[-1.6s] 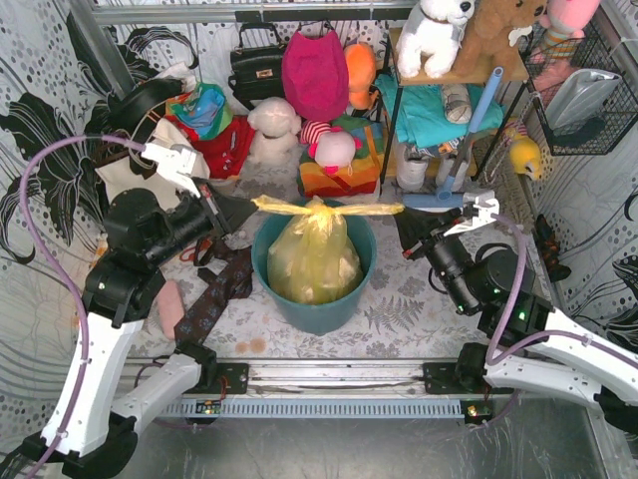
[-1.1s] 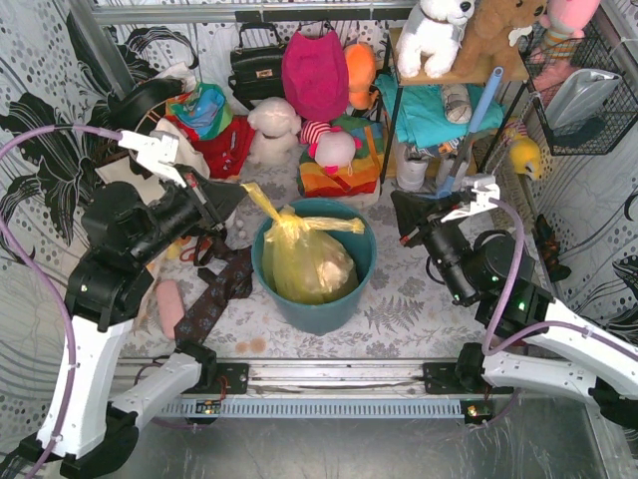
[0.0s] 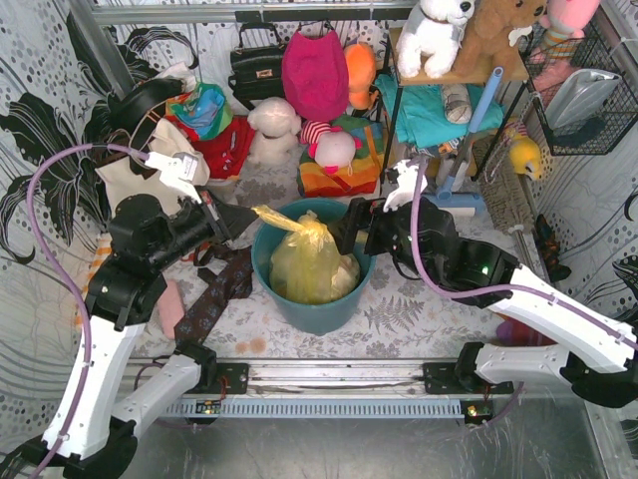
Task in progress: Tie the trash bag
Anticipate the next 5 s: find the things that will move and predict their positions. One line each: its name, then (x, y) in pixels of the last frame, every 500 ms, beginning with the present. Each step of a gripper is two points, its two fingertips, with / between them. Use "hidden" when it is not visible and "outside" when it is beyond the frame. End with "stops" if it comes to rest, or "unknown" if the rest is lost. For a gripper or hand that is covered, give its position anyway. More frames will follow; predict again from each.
robot's left gripper: (256, 213)/(256, 213) (256, 213)/(256, 213) (255, 213)/(255, 213) (242, 196)/(242, 196) (237, 216)/(237, 216) (241, 208)/(243, 209) (242, 205)/(261, 206) (246, 197)/(269, 198) (250, 209)/(271, 209) (255, 211)/(272, 211) (258, 210)/(271, 210)
robot's right gripper: (330, 225)/(366, 218) (344, 234)/(371, 229) (352, 235)/(352, 235) (361, 192)/(361, 192) (381, 207)/(381, 207) (372, 197)/(374, 197) (365, 218)/(386, 213) (367, 218)/(386, 213) (362, 228)/(393, 219) (355, 230)/(386, 221) (364, 218)/(384, 214)

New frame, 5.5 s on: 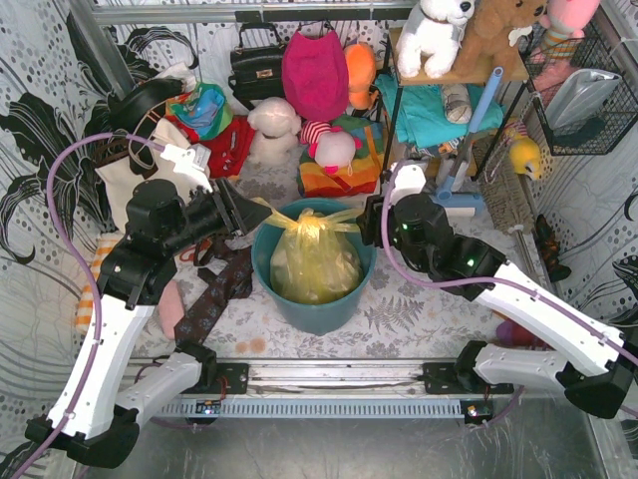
robot's left gripper: (258, 209)/(270, 210) (264, 208)/(264, 208) (245, 202)/(245, 202) (244, 205)/(244, 205) (245, 221)/(245, 221) (240, 206)/(240, 206) (247, 223)/(247, 223) (243, 216)/(243, 216) (238, 228)/(252, 228) (223, 194)/(246, 198) (175, 187)/(216, 178)
robot's right gripper: (358, 218)/(375, 214) (365, 206)/(365, 206) (390, 185)/(390, 185) (401, 188)/(401, 188) (408, 200)/(408, 200) (408, 182)/(408, 182) (407, 199)/(407, 199) (407, 189)/(407, 189) (400, 200)/(407, 199) (380, 179)/(411, 170) (420, 154)/(464, 153)

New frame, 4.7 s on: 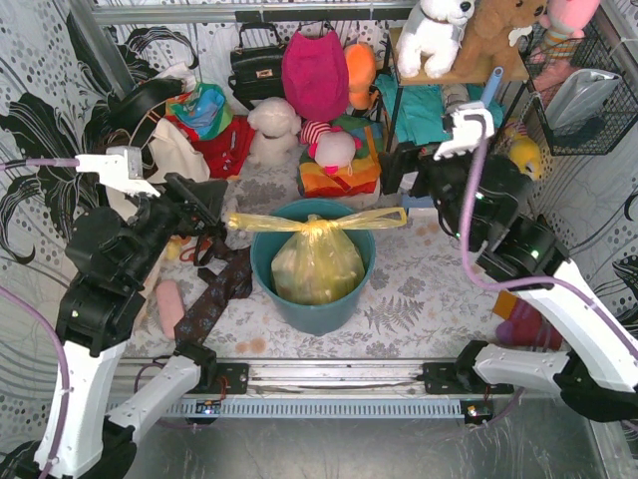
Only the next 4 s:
robot's left gripper: (192, 180)/(225, 179) (174, 206)/(213, 194) (178, 258)/(209, 241) (194, 240)/(225, 229) (200, 227)/(233, 221) stops
robot's right gripper: (381, 153)/(425, 144) (454, 184)/(495, 190) (459, 249)/(494, 258) (456, 240)/(490, 249) (441, 232)/(475, 234) stops

